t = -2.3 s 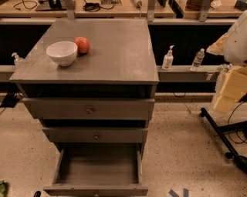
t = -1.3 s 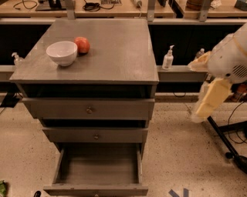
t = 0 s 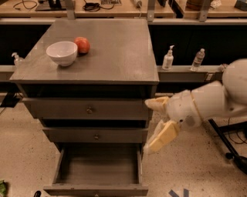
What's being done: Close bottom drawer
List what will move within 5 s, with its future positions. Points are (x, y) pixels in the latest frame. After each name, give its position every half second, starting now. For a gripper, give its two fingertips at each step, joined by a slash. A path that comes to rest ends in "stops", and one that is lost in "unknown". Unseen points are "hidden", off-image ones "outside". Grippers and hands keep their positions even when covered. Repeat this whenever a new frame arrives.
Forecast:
robot gripper: (146, 102)/(147, 151) (122, 134)/(116, 177) (116, 145)/(106, 184) (115, 152)/(105, 183) (107, 168)/(100, 189) (100, 185)/(95, 195) (98, 188)/(93, 195) (97, 184)/(93, 195) (96, 181)/(92, 195) (97, 179)/(93, 195) (97, 182)/(93, 195)

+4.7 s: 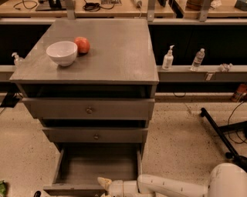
robot gripper: (98, 179)/(94, 195) (96, 184)/(93, 195) (94, 186)/(92, 195) (91, 187)/(90, 193) (89, 188)/(89, 190) (91, 190)/(91, 193) (93, 193)/(93, 195) (96, 195)/(96, 195) (99, 195)/(99, 195) (101, 195)/(101, 195) (103, 194)/(103, 195)

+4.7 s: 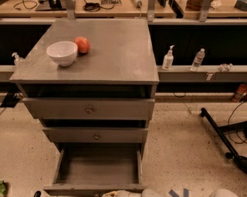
grey bottom drawer: (98, 170) (99, 167) (99, 166) (98, 165) (98, 165) (99, 164) (99, 162) stops
robot gripper: (102, 195)/(102, 195) (104, 192)/(104, 194) (104, 190)/(104, 192) (103, 189)/(103, 191) (103, 189)/(103, 191) (104, 188)/(104, 190) (104, 183)/(104, 185) (104, 180)/(104, 183) (103, 180)/(103, 182) (102, 180)/(102, 182) (101, 183)/(101, 185)

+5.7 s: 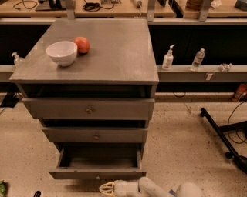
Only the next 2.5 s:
grey bottom drawer: (99, 160) (99, 157) (100, 154) (100, 151) (100, 149) (100, 149)
robot gripper: (100, 188)/(100, 190) (100, 179)/(100, 182) (100, 171)/(100, 173) (100, 163)/(100, 165) (101, 158)/(102, 160) (104, 158)/(104, 160)

